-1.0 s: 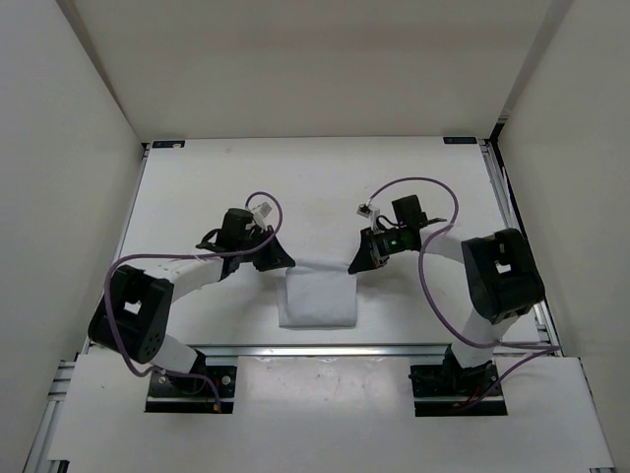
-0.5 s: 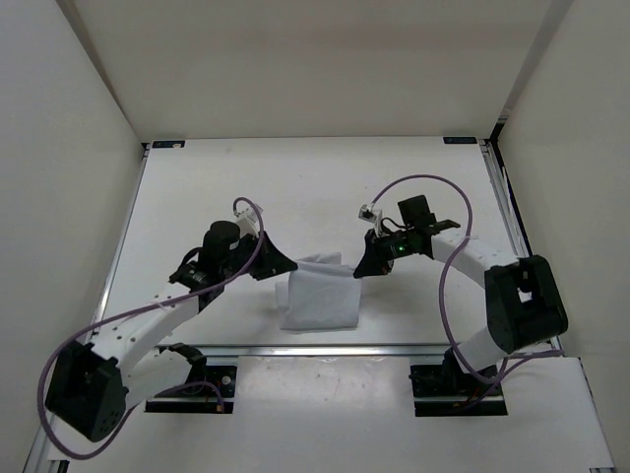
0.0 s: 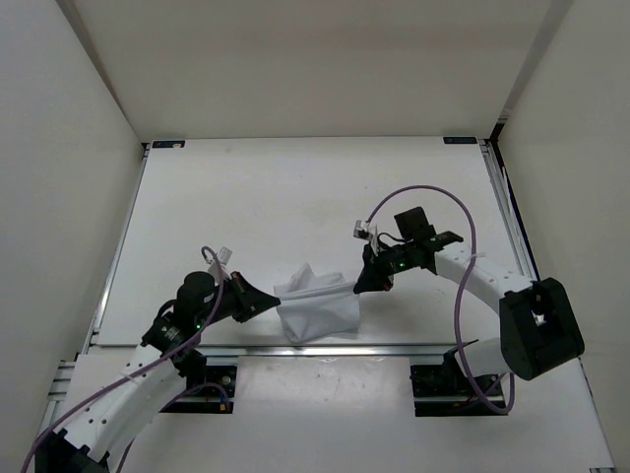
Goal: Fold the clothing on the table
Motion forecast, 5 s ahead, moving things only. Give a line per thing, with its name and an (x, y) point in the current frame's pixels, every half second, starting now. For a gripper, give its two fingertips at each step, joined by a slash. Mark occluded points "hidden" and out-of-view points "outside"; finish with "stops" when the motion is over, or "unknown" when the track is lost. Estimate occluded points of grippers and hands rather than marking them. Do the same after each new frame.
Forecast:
white cloth: (318, 305) (316, 305) (314, 305) (315, 305) (316, 305) (318, 299) (320, 298) (322, 294) (324, 290) (326, 286) (330, 279)
robot's left gripper: (278, 300)/(278, 300) (277, 304)/(277, 304) (250, 262)/(267, 246) (282, 309)/(305, 300) (279, 314)/(302, 302) (283, 298)/(306, 286) (286, 292)/(307, 279) (287, 288)/(309, 276) (281, 252)/(303, 242) (292, 290)/(316, 284) (293, 258)/(318, 253)
robot's right gripper: (355, 289)/(355, 289) (346, 287)/(346, 287) (357, 247)/(368, 238) (342, 280)/(342, 280) (337, 294)/(337, 294) (320, 284)/(320, 284) (318, 297)/(318, 297) (324, 277)/(324, 277) (333, 269)/(333, 269) (349, 299)/(349, 299) (349, 295)/(349, 295)

